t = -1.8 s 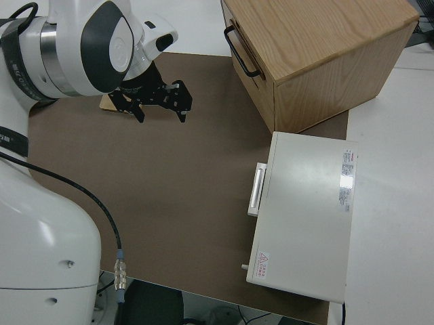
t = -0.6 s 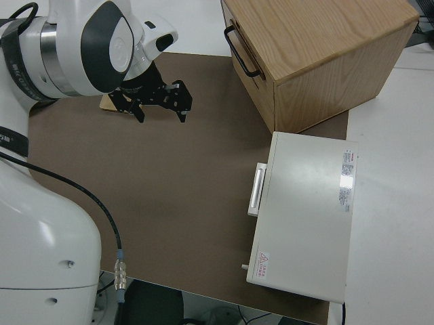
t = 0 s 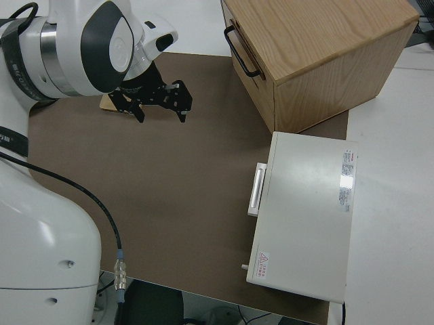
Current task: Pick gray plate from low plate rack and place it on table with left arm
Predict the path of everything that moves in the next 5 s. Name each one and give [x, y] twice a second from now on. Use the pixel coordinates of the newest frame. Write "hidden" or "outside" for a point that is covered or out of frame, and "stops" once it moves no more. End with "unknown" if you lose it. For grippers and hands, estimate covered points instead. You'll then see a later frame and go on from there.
gray plate: hidden hidden hidden hidden hidden [17, 164] [19, 166] [22, 168] [24, 170] stops

